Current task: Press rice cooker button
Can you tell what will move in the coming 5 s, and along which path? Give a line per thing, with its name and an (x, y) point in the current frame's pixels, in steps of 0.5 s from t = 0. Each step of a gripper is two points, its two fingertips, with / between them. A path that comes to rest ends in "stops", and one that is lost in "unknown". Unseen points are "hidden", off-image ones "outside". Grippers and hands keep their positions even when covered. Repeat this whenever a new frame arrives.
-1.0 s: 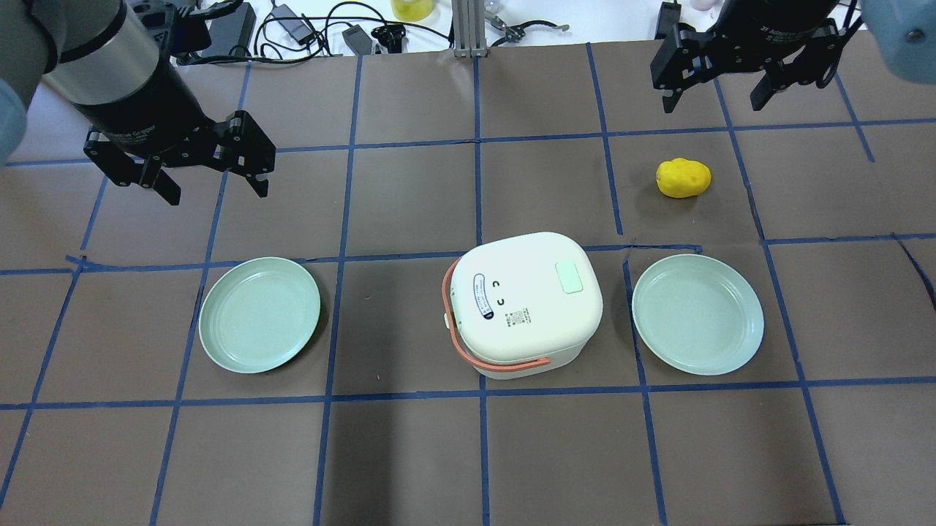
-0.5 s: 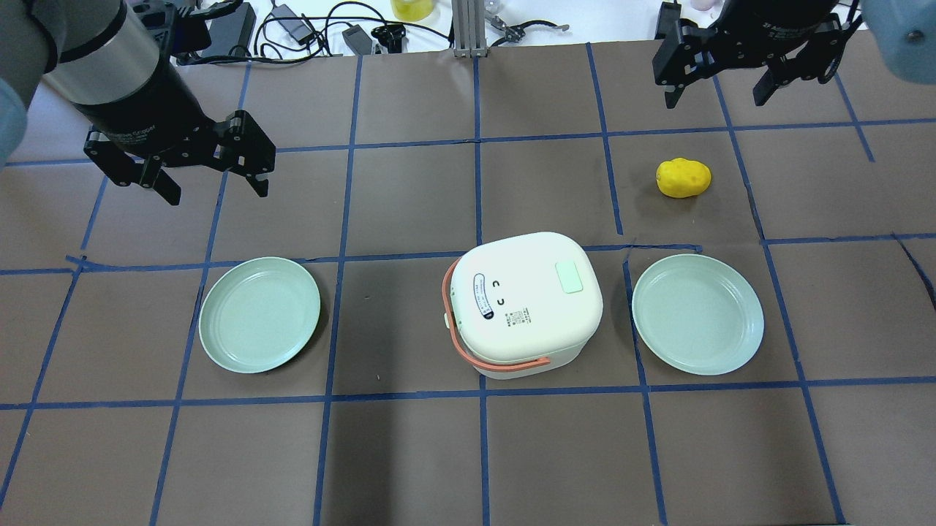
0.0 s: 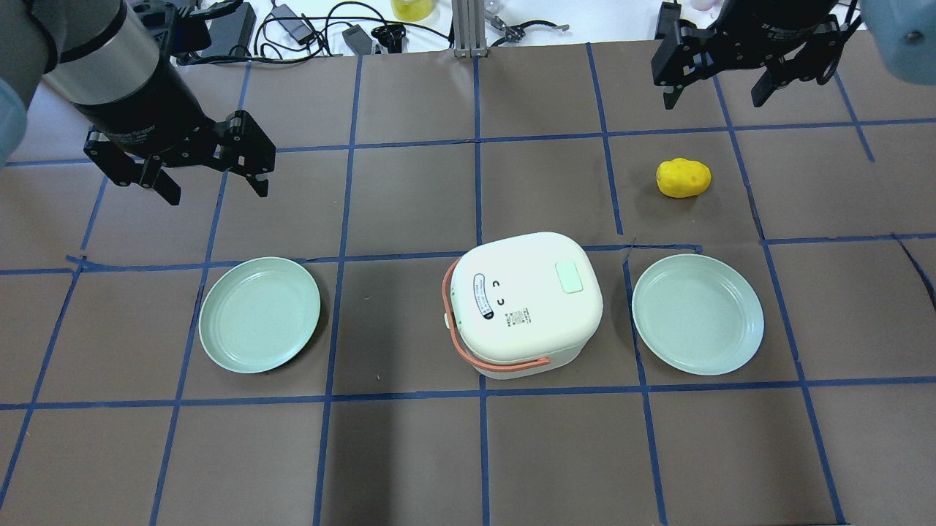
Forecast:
robot's right gripper: (671, 101)/(753, 99) (671, 102)/(753, 100) (669, 108)/(749, 106) (655, 163)/(685, 163) (593, 226)/(597, 226) (572, 272)/(573, 272) (571, 282)/(572, 282) (569, 280)/(570, 280) (568, 272)/(572, 271) (584, 194)/(638, 189) (657, 109)/(741, 113)

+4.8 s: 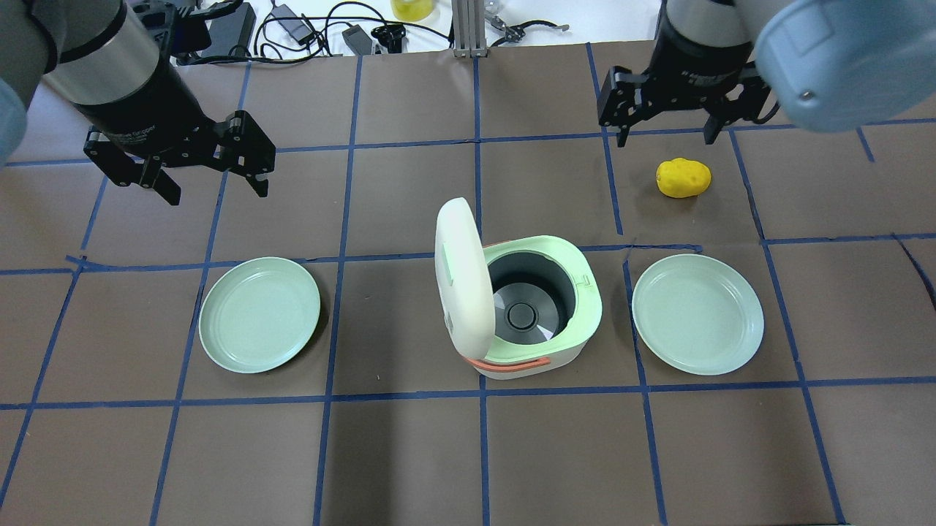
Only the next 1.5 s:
robot's right gripper: (623, 142)/(703, 139) (675, 97)/(760, 104) (674, 104)/(758, 103) (668, 92)/(751, 91)

